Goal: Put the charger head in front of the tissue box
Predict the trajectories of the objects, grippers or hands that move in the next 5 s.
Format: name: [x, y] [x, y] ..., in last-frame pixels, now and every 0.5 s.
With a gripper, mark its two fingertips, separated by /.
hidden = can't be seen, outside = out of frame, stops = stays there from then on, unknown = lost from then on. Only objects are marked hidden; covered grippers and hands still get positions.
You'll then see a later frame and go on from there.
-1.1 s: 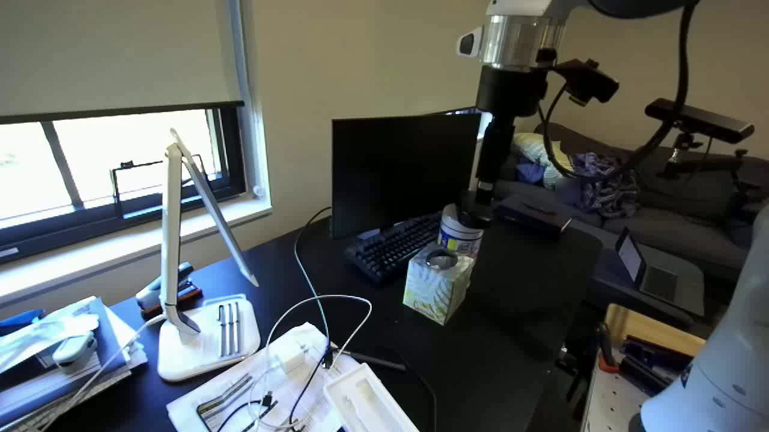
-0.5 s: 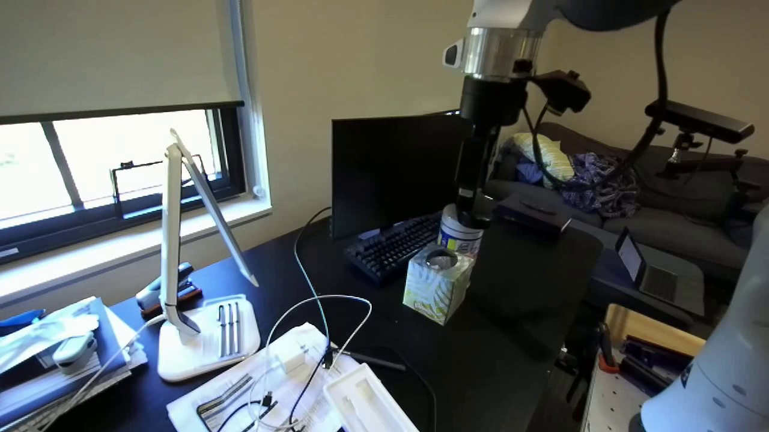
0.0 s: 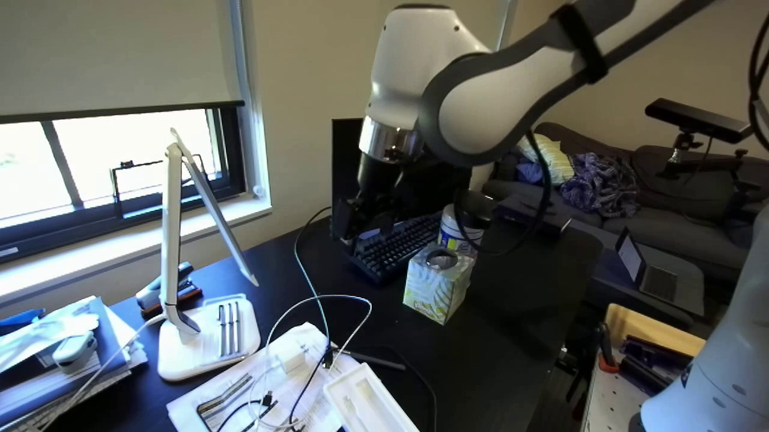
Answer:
white charger head with cable: [288, 356] [288, 356] [288, 356] [288, 356] [288, 356] [288, 356] [285, 356] [282, 355] [291, 335] [352, 319] [425, 316]
black robot gripper: [338, 242]/[353, 248] [303, 278]/[318, 287] [297, 284]/[309, 294] [287, 294]/[294, 306] [271, 327]/[276, 342] [265, 344]/[271, 363] [265, 349]/[270, 365] [264, 353]/[269, 366] [276, 335]/[280, 346] [340, 318]/[342, 329] [418, 315]/[415, 327]

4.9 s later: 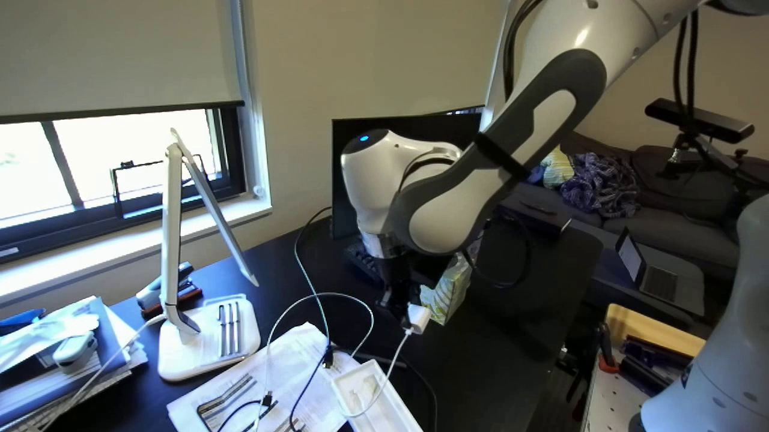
white charger head with cable: [417, 317] [446, 316] [478, 322] [523, 300] [532, 290] [529, 291] [507, 309] [485, 328] [482, 334] stops
white packaging tray: [376, 402] [396, 400] [406, 400] stops
disinfecting wipes canister: [458, 242] [458, 242] [458, 242] [463, 246] [483, 250] [496, 253] stops
black robot gripper: [410, 316]/[407, 328] [441, 314]/[436, 326] [473, 319]/[469, 332] [520, 297]/[516, 309] [528, 288]/[525, 299] [525, 288]/[521, 299] [502, 305]/[498, 317] [480, 323]/[475, 335] [478, 321]/[470, 341] [467, 307]/[457, 327] [452, 277]/[443, 295]

